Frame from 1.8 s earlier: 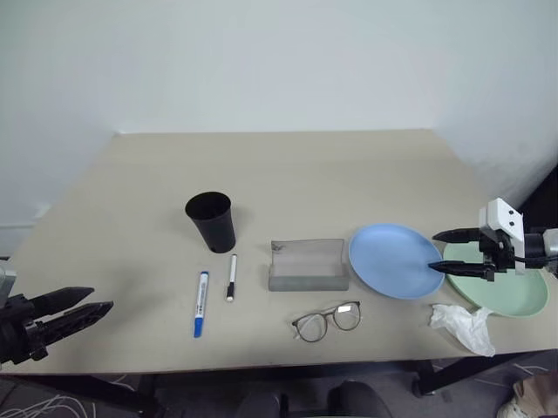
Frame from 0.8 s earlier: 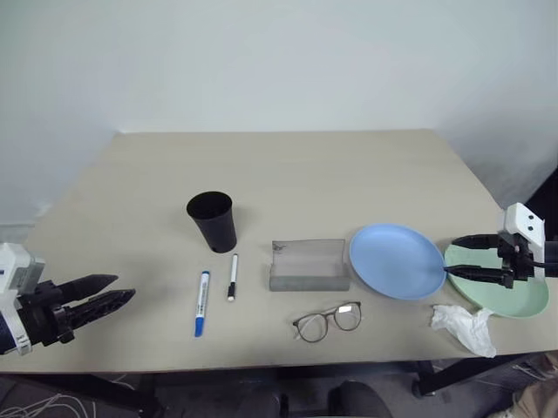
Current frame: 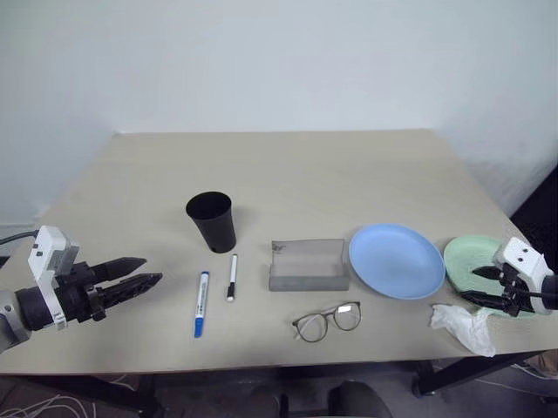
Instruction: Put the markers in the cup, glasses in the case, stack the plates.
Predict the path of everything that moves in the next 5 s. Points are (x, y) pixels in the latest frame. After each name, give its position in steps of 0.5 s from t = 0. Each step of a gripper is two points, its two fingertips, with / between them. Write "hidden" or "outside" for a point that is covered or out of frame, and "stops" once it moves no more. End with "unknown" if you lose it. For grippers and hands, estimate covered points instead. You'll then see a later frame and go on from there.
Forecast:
green plate: (496, 276) (496, 276) (477, 236) (431, 238) (398, 257) (394, 261) (396, 260) (396, 260) (396, 260) (396, 260) (390, 258)
crumpled white tissue: (465, 327) (465, 327) (465, 327) (465, 327) (465, 327) (465, 327) (465, 327) (466, 328) (467, 328) (464, 328) (422, 245)
left gripper: (146, 259)/(163, 275) (147, 259)/(164, 275) (148, 261)/(165, 276) (148, 261)/(165, 276) (148, 262)/(166, 275) (149, 261)/(167, 275) (151, 260)/(168, 273) (156, 266)/(169, 286) (163, 274)/(170, 301) (168, 280)/(171, 313) (167, 277)/(170, 310)
right gripper: (472, 272)/(457, 293) (458, 285)/(448, 295) (453, 253)/(447, 260) (422, 263)/(420, 269) (396, 287)/(395, 293) (408, 287)/(409, 304) (437, 278)/(441, 313) (447, 291)/(449, 317) (454, 305)/(453, 320) (459, 314)/(455, 323) (438, 228)/(435, 237)

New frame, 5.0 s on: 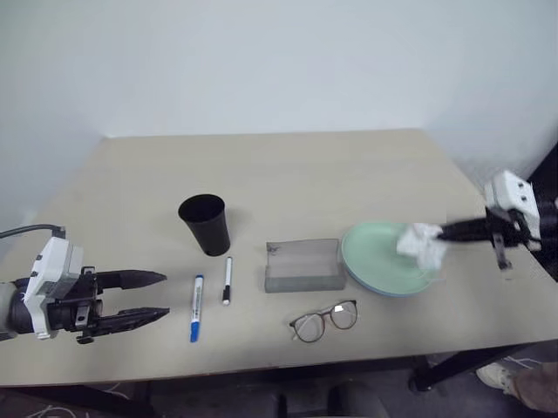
crumpled white tissue: (422, 245) (412, 251) (401, 258) stops
eyeglasses: (324, 320) (326, 319) (328, 319) (329, 319) (329, 319) (329, 319) (330, 318) (334, 316) (323, 286) (305, 251) (305, 256)
left gripper: (167, 277)/(170, 310) (186, 265)/(191, 296) (206, 252)/(213, 282) (267, 256)/(271, 286) (316, 274)/(319, 302) (330, 293)/(334, 321) (332, 303)/(335, 322) (336, 307)/(338, 313) (325, 280)/(327, 286) (307, 247)/(310, 253) (307, 253)/(309, 258)
right gripper: (438, 228)/(435, 237) (423, 228)/(421, 249) (409, 227)/(407, 261) (406, 228)/(408, 268) (403, 233)/(406, 273) (402, 238)/(406, 280) (404, 243)/(410, 286) (403, 242)/(409, 285) (401, 237)/(406, 280) (397, 235)/(403, 277) (395, 234)/(400, 276)

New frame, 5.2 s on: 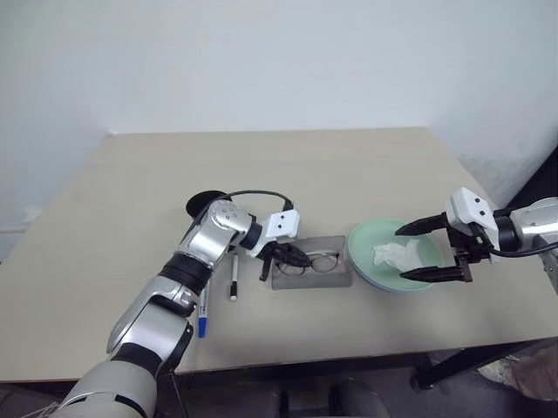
left gripper: (310, 259)/(311, 265) (311, 262)/(311, 273) (321, 227)/(321, 236) (314, 222)/(314, 226) (310, 245)/(311, 248) (306, 273)/(307, 278) (305, 275)/(306, 279) (310, 247)/(311, 251) (270, 239)/(291, 245) (239, 241)/(269, 249) (228, 261)/(255, 268)
right gripper: (394, 233)/(399, 275) (393, 233)/(398, 274) (392, 233)/(396, 274) (390, 232)/(394, 274) (388, 231)/(392, 273) (385, 231)/(390, 273) (382, 230)/(386, 272) (380, 231)/(385, 273) (376, 231)/(383, 273) stops

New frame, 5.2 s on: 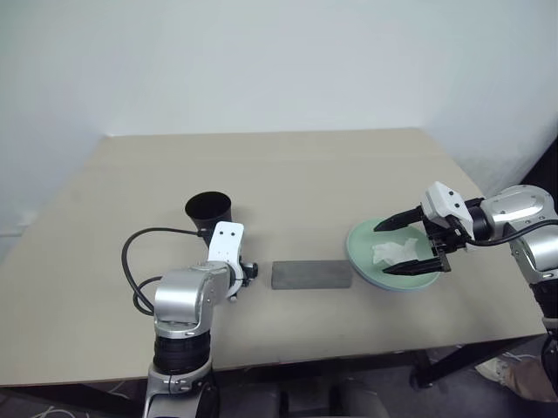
black-capped marker: (235, 278) (237, 276) (273, 229) (252, 165) (213, 152) (212, 182) hidden hidden hidden hidden hidden
blue-capped marker: hidden (206, 305) (206, 305) (206, 305) (206, 305) (206, 305) (206, 305) (206, 304) (206, 303) (206, 302) (221, 301)
left gripper: (223, 269)/(249, 275) (232, 267)/(245, 271) (272, 222)/(279, 225) (250, 157)/(258, 159) (208, 143)/(217, 143) (202, 154)/(217, 156) (193, 157)/(225, 162) (188, 185)/(226, 191) (190, 230)/(223, 235) (192, 275)/(219, 280) (203, 276)/(222, 281)
right gripper: (373, 230)/(382, 271) (373, 230)/(382, 271) (372, 228)/(380, 269) (371, 227)/(378, 268) (371, 227)/(378, 268) (370, 227)/(378, 268) (368, 226)/(375, 266) stops

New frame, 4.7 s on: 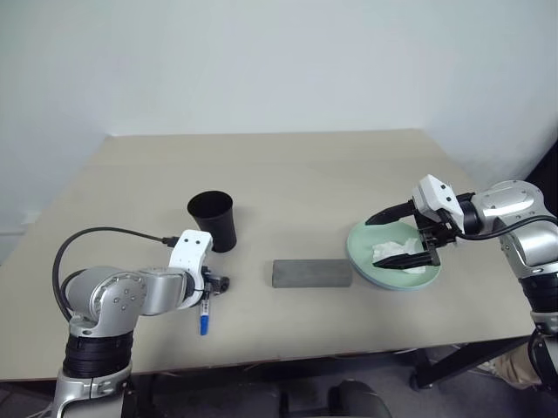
green plate: (393, 252) (393, 252) (393, 252) (393, 252) (393, 252) (393, 252) (393, 252) (393, 252) (393, 252) (386, 250) (380, 248)
crumpled white tissue: (398, 254) (398, 254) (398, 254) (398, 254) (398, 254) (398, 254) (398, 254) (398, 254) (398, 254) (391, 252) (385, 250)
gray glasses case: (312, 274) (311, 274) (311, 274) (310, 273) (310, 273) (310, 273) (310, 273) (310, 273) (310, 273) (306, 273) (300, 273)
blue-capped marker: (206, 301) (231, 301) (257, 301) (266, 300) (265, 300) (265, 300) (265, 300) (266, 300) (253, 298) (242, 301) (232, 302)
left gripper: (194, 284)/(218, 288) (209, 271)/(224, 276) (223, 258)/(230, 263) (235, 251)/(254, 260) (248, 257)/(282, 271) (252, 285)/(287, 299) (245, 298)/(276, 310) (247, 301)/(274, 312) (246, 300)/(259, 304) (238, 301)/(247, 304) (228, 299)/(235, 305)

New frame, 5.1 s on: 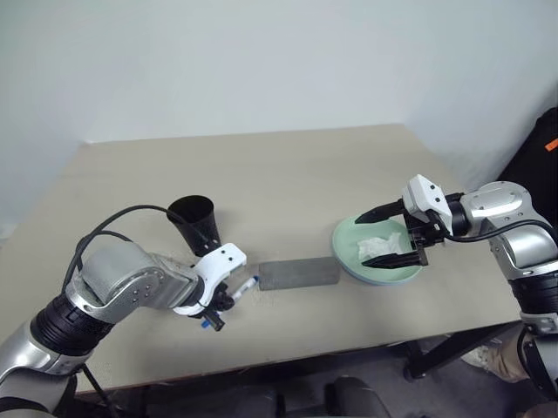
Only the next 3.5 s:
green plate: (378, 248) (385, 250) stops
crumpled white tissue: (384, 250) (390, 253) stops
blue-capped marker: (230, 302) (205, 249) (236, 227) (203, 134) (200, 149) (206, 170) (212, 218) (208, 217)
left gripper: (226, 299)/(233, 305) (201, 246)/(208, 253) (232, 228)/(238, 234) (201, 138)/(210, 142) (196, 153)/(207, 156) (202, 172)/(212, 173) (186, 179)/(223, 190) (96, 215)/(135, 235)
right gripper: (354, 222)/(361, 264) (353, 219)/(359, 261) (352, 218)/(358, 259) (350, 219)/(357, 259) (350, 219)/(357, 259) (350, 219)/(357, 259) (350, 217)/(356, 259) (361, 208)/(364, 248)

